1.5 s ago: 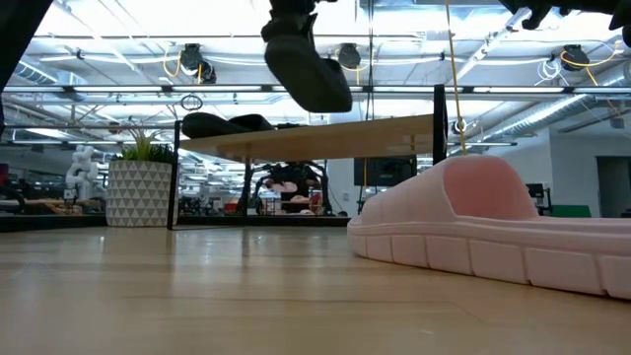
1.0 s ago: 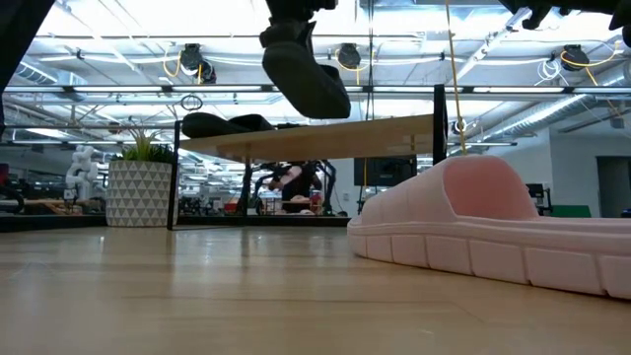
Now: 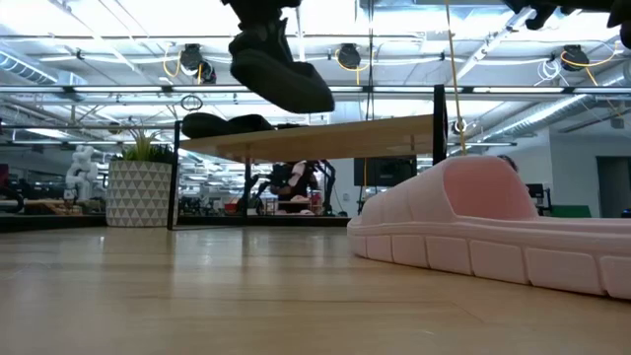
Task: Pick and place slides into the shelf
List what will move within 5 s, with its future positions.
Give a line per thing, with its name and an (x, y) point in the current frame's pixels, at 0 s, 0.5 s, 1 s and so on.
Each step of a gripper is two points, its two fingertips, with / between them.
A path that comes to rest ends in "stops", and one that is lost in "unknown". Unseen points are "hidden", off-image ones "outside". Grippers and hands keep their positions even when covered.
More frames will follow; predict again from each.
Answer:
black slide sandal: (282, 81) (283, 88) (284, 96) (282, 105) (272, 107) (272, 117) stops
robot's left gripper: (293, 70)/(293, 70) (296, 77)/(296, 77) (295, 90)/(295, 90) (291, 94)/(291, 94) (285, 100)/(285, 100) (281, 119)/(281, 119) (276, 107)/(276, 107) stops

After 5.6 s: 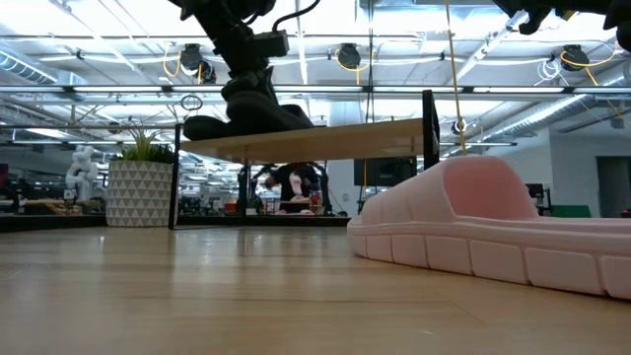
robot's left gripper: (278, 112)/(278, 112) (274, 119)/(273, 121) (277, 114)/(275, 120) (280, 81)/(278, 90) outside outside stops
robot's right gripper: outside outside outside outside outside outside outside outside (568, 90)/(558, 111) (524, 157)/(518, 170) (529, 155)/(523, 170)

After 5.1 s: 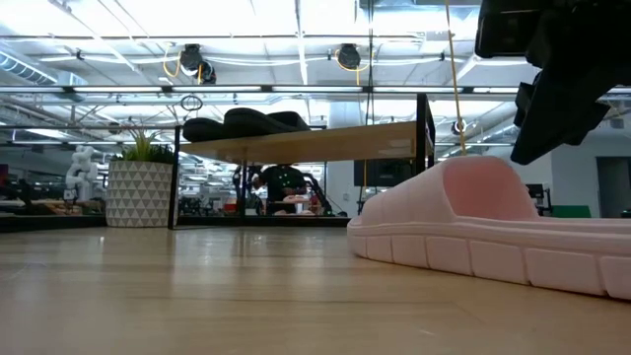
pink slide sandal: (493, 229) (493, 229) (492, 228) (492, 228) (488, 229) (481, 230) (472, 198) (454, 96) (410, 53) (361, 29) (312, 4)
robot's right gripper: (526, 155)/(521, 170) (513, 161)/(509, 174) (517, 166)/(513, 180) (513, 193)/(511, 202) (497, 191)/(496, 199) (483, 212)/(484, 219) (469, 206)/(469, 207) (446, 167)/(446, 168) outside outside (343, 2)/(343, 2)

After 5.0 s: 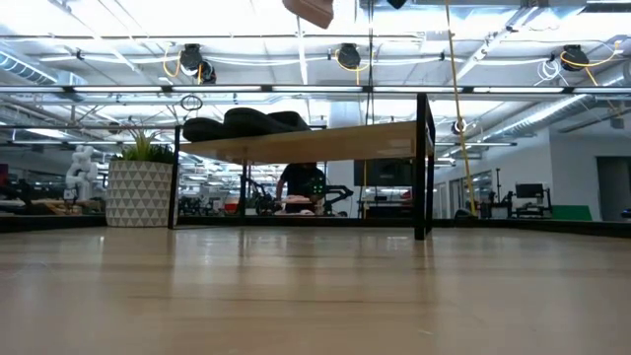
robot's right gripper: (343, 2)/(343, 2) outside outside outside outside outside outside outside outside outside outside

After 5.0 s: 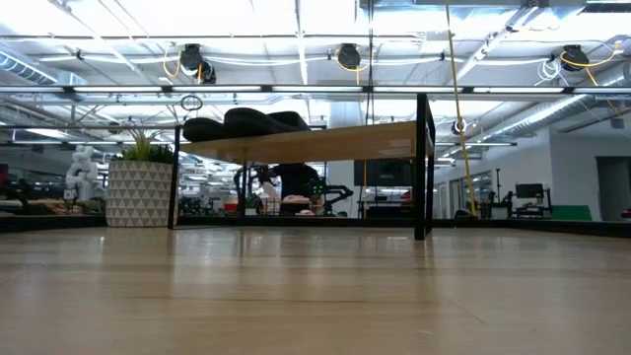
pink slide sandal: hidden (298, 0) hidden (343, 3) (344, 22) (346, 55) (344, 85) (347, 101) (342, 106) (341, 109) (338, 112)
robot's left gripper: outside outside outside outside (333, 25)/(333, 25) (338, 57)/(338, 57) (335, 76)/(335, 76) (340, 99)/(340, 99) (333, 106)/(334, 106) stops

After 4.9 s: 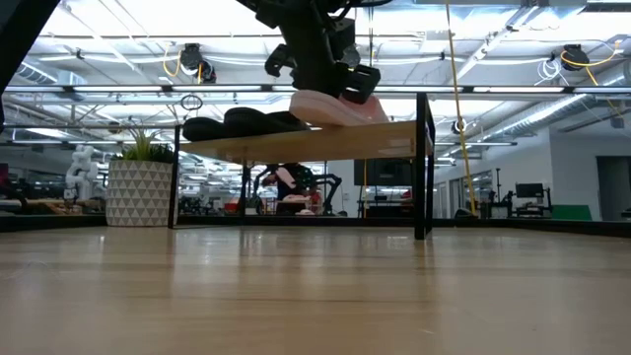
robot's left gripper: (330, 103)/(336, 106) (326, 108)/(332, 110) (325, 113)/(331, 115) (324, 114)/(330, 116) (321, 113)/(327, 115) (317, 111)/(333, 116) (325, 99)/(342, 103) (334, 96)/(342, 106) (336, 88)/(343, 101) (335, 59)/(342, 71) (346, 62)/(346, 77)

